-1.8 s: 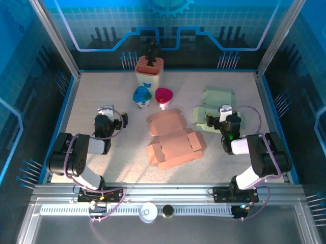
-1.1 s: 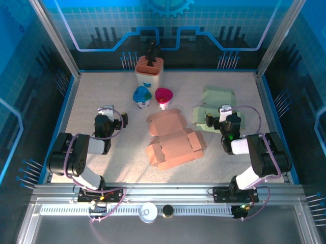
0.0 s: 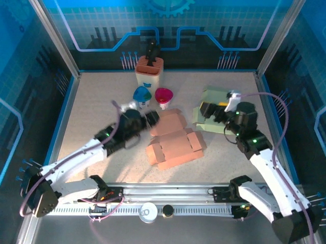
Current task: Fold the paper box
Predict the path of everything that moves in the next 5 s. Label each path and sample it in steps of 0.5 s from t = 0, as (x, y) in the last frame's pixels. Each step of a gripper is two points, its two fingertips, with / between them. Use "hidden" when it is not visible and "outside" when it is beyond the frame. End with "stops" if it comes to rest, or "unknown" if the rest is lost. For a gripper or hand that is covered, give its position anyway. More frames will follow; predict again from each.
robot's left gripper: (145, 118)/(155, 113) (155, 162)/(162, 153) (159, 167)/(165, 157) (159, 168)/(166, 155) (157, 168)/(163, 157) (155, 166)/(160, 157) (155, 162)/(158, 157) (154, 158)/(155, 158) (155, 157)/(155, 156) (157, 154)/(157, 154) (158, 153)/(158, 153)
robot's right gripper: (204, 102)/(220, 104) (193, 137)/(203, 140) (191, 138)/(201, 141) (187, 149)/(194, 152) (180, 148)/(185, 152) (180, 148)/(185, 151) (179, 148)/(184, 152) (179, 148)/(184, 152) (177, 149)/(184, 154) (172, 155)/(179, 162) (173, 153)/(177, 158)

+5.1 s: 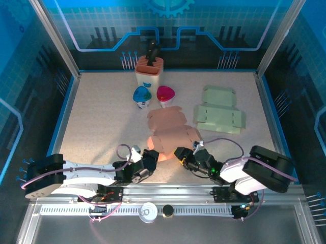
salmon pink paper box: (171, 135) (170, 133) (169, 131) (175, 124) (180, 122) (185, 127) (182, 133) (173, 138) (171, 137) stops
robot's left gripper: (158, 153)/(158, 153) (158, 153)/(158, 153) (158, 153)/(158, 153) (159, 156)/(165, 144) (152, 148)/(161, 138) (139, 134)/(150, 127) (132, 130)/(142, 124) (130, 133)/(140, 129) (139, 130)/(147, 126) (148, 128)/(157, 124) (152, 127)/(160, 123)
robot's right gripper: (174, 151)/(178, 156) (180, 146)/(182, 149) (180, 146)/(181, 147) (180, 136)/(180, 136) (180, 127)/(180, 127) (188, 119)/(188, 119) (179, 116)/(179, 116) (169, 119)/(169, 119) (167, 119)/(167, 119) (166, 118)/(166, 118) (165, 118)/(165, 118)

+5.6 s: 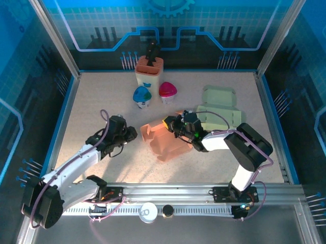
salmon pink paper box: (168, 137) (169, 137) (170, 137) (169, 138) (169, 139) (168, 140) (166, 141) (161, 141) (161, 135) (163, 132) (165, 130)
robot's left gripper: (129, 135)/(134, 132) (130, 134)/(136, 132) (139, 135)/(146, 136) (143, 138)/(152, 140) (147, 137)/(153, 138) (145, 135)/(151, 136) (147, 133)/(148, 133) (142, 131)/(143, 131) (140, 127)/(140, 126) (148, 120)/(149, 119) (149, 122)/(150, 122)
robot's right gripper: (164, 120)/(164, 120) (163, 120)/(163, 120) (163, 120)/(163, 120) (163, 120)/(163, 120) (161, 121)/(161, 121) (160, 124)/(160, 124) (160, 124)/(160, 124) (163, 118)/(167, 127) (193, 101)/(197, 106) (187, 106)/(190, 106) (183, 111)/(185, 109)

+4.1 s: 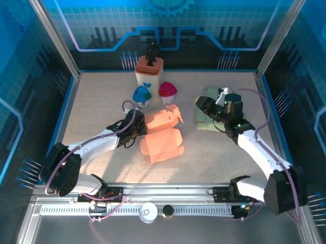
salmon pink paper box: (161, 134) (164, 132) (165, 130) (166, 130) (165, 130) (165, 129) (166, 129) (166, 130) (170, 131) stops
robot's left gripper: (141, 127)/(142, 127) (149, 120)/(150, 120) (149, 123)/(150, 122) (149, 121)/(150, 121) (149, 122)/(149, 122) (149, 120)/(150, 120) (150, 120)/(150, 120) (150, 121)/(150, 121) (151, 122)/(152, 122) stops
robot's right gripper: (196, 100)/(200, 104) (185, 106)/(188, 105) (182, 111)/(185, 110) (178, 112)/(180, 110) (183, 109)/(187, 107) (183, 111)/(187, 109) (177, 113)/(181, 111) (174, 112)/(178, 109) (179, 109)/(179, 109) stops

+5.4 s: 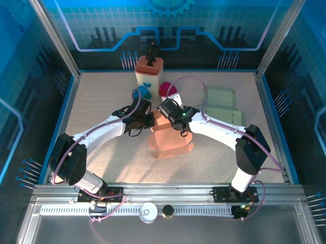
salmon pink paper box: (170, 133) (171, 133) (170, 138) (169, 139) (170, 140) (169, 137) (172, 130) (172, 127) (170, 131) stops
robot's left gripper: (152, 123)/(152, 122) (152, 123)/(153, 123) (152, 129)/(153, 128) (152, 130)/(155, 130) (152, 131)/(155, 130) (149, 129)/(161, 126) (140, 125)/(150, 121) (132, 139)/(137, 137) (152, 138)/(155, 136) (155, 137)/(159, 135) (158, 133)/(161, 131)
robot's right gripper: (180, 113)/(183, 111) (181, 113)/(182, 113) (181, 120)/(181, 120) (181, 122)/(181, 122) (181, 122)/(181, 122) (184, 123)/(184, 123) (192, 130)/(193, 130) (186, 138)/(186, 139) (182, 145)/(182, 145) (178, 145)/(182, 151) (183, 127)/(190, 135)

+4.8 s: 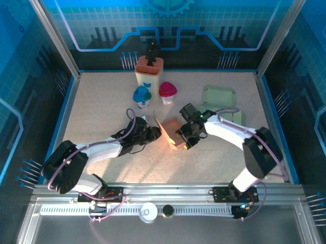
salmon pink paper box: (171, 132) (172, 131) (173, 131) (176, 131) (180, 132) (179, 136) (182, 137) (182, 137) (179, 135) (176, 132) (173, 130)
robot's left gripper: (157, 135)/(160, 133) (158, 133)/(162, 131) (159, 132)/(163, 130) (159, 131)/(163, 129) (148, 130)/(156, 128) (148, 137)/(156, 138) (156, 140)/(167, 146) (158, 138)/(167, 143) (163, 136)/(163, 136) (156, 129)/(156, 129) (156, 129)/(156, 129)
robot's right gripper: (179, 138)/(185, 146) (173, 121)/(183, 122) (164, 124)/(172, 121) (165, 123)/(166, 122) (177, 120)/(177, 120) (186, 120)/(186, 120) (185, 121)/(185, 121) (185, 120)/(185, 120) (181, 117)/(186, 122) (185, 125)/(194, 125) (190, 126)/(196, 127)

